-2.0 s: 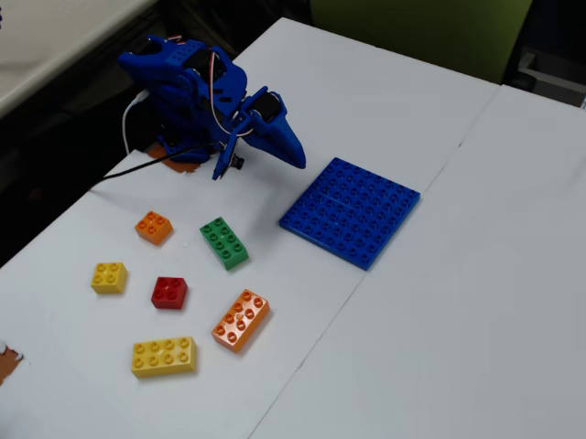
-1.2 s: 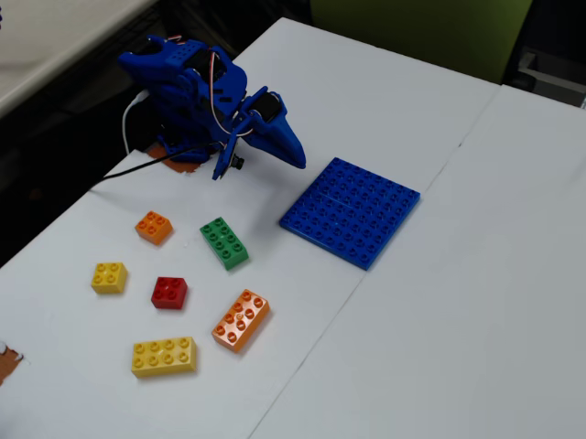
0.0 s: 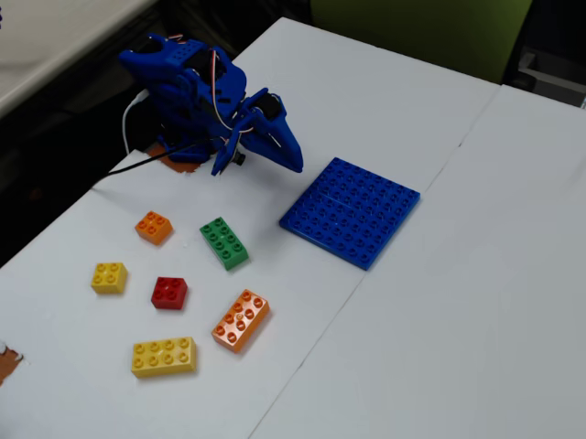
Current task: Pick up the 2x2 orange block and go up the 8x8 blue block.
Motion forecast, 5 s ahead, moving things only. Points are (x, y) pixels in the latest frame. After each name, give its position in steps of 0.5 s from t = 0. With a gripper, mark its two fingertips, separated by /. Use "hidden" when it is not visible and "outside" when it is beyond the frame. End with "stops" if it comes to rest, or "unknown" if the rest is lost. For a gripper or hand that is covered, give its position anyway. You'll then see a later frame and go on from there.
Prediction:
blue robot gripper: (299, 172)/(302, 169) (261, 152)/(266, 146) (205, 155)/(213, 147) (150, 180)/(165, 170) (135, 199)/(156, 182) (137, 209)/(163, 188) (141, 225)/(166, 203) (146, 236)/(170, 212) (143, 237)/(163, 218) (143, 239)/(162, 220) (151, 233)/(169, 215)

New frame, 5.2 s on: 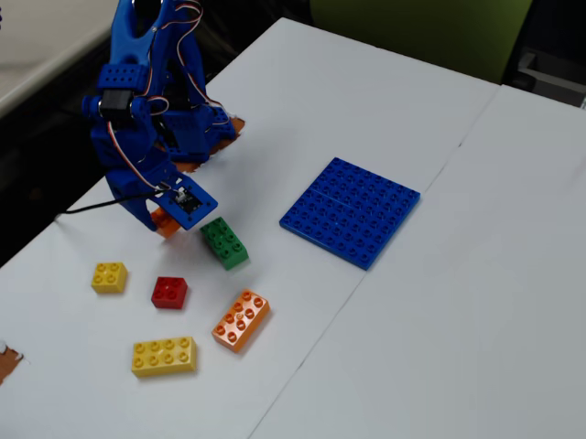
2x2 orange block: (166, 221) (183, 185) (222, 166) (277, 162) (320, 160) (344, 164) (348, 166) stops
blue robot gripper: (155, 230)/(173, 212) (170, 194)/(190, 175) (209, 177)/(228, 155) (265, 173)/(284, 149) (309, 171)/(327, 148) (333, 175)/(353, 151) (336, 177)/(355, 154) stops

